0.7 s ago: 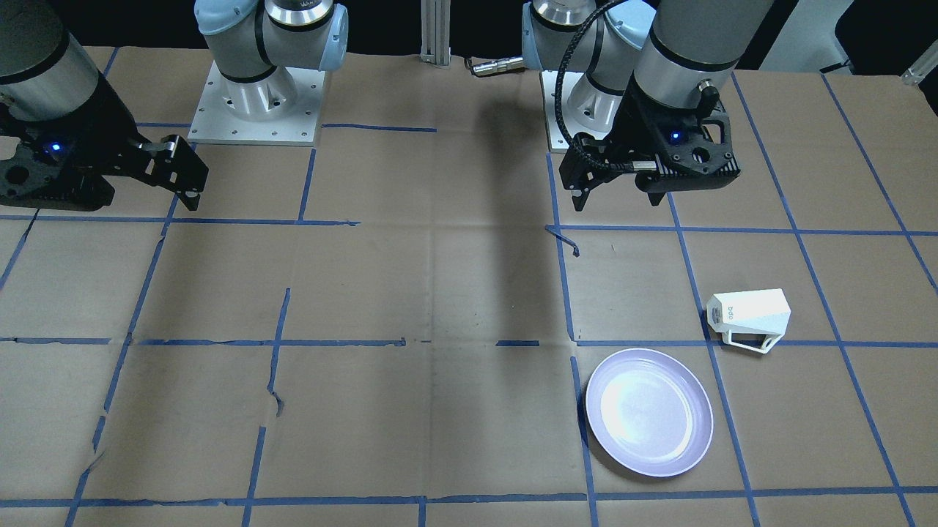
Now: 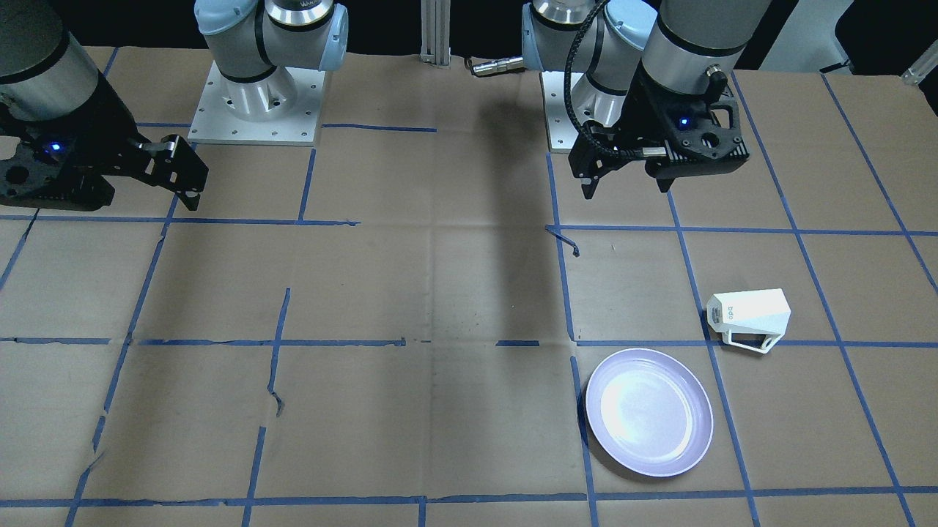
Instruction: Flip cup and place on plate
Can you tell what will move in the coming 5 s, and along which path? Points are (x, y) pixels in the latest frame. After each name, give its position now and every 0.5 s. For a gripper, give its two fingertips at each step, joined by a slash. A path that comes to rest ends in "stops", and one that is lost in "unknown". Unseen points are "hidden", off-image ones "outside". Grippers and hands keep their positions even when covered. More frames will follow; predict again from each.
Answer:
white angular cup with handle: (749, 315) (749, 315) (749, 315) (749, 315) (749, 315) (749, 315) (749, 315) (749, 315) (768, 300) (788, 285) (782, 292)
robot's left gripper: (662, 191)/(593, 197) (786, 213)/(720, 220) (917, 207)/(856, 205) (908, 231)/(860, 220) (844, 284)/(828, 265) (789, 302)/(792, 278) (770, 310)/(778, 285) (765, 316)/(774, 297) (765, 308)/(767, 305) (800, 282)/(800, 280) (835, 246)/(836, 245)

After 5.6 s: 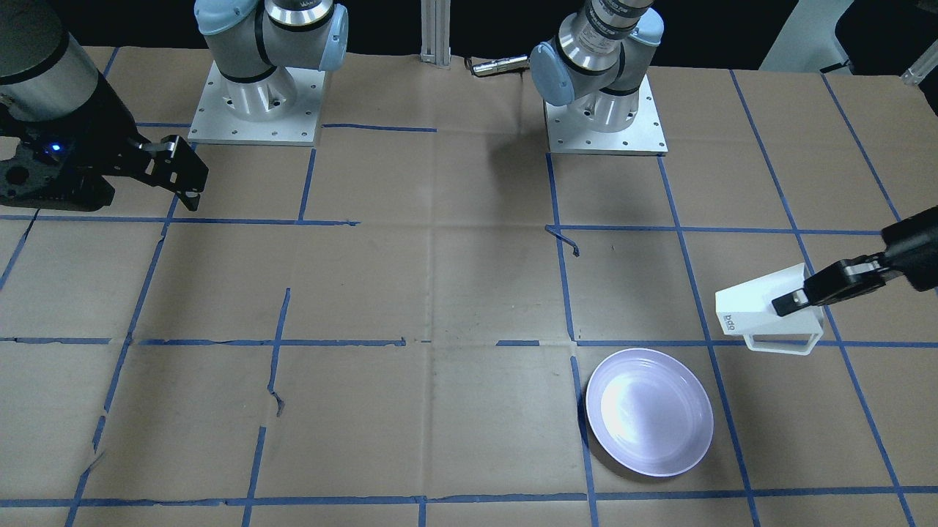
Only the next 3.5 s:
white angular cup with handle: (767, 307) (722, 356) (686, 385) (666, 395) (658, 389) stops
robot's left gripper: (774, 309)/(773, 308) (706, 351)/(703, 351) (660, 386)/(657, 386) (640, 395)/(637, 395) (648, 392)/(631, 394) (678, 350)/(623, 355) (657, 265)/(591, 270) (645, 209)/(577, 211)

